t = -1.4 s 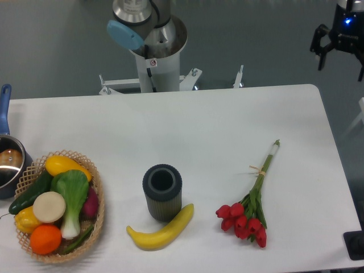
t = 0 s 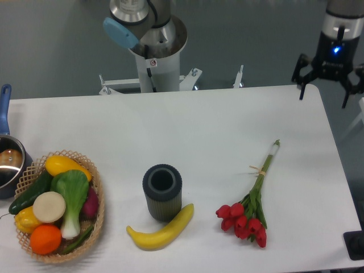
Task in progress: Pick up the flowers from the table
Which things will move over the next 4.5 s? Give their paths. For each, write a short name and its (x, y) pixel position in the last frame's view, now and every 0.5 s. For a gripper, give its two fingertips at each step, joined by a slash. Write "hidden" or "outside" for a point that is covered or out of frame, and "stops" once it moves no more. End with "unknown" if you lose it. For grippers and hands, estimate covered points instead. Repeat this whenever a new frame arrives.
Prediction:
bunch of red tulips: (252, 201) (252, 201) (252, 201) (252, 201) (252, 201) (252, 201) (252, 201) (252, 201) (255, 201) (273, 205)
gripper: (343, 103)/(304, 96) (329, 136)/(291, 129) (324, 158)/(288, 150) (306, 178)/(274, 166) (282, 189)/(254, 174) (275, 193)/(248, 178) (272, 194)/(245, 179) (264, 193)/(250, 185) (261, 192)/(254, 187) (281, 194)/(273, 190)

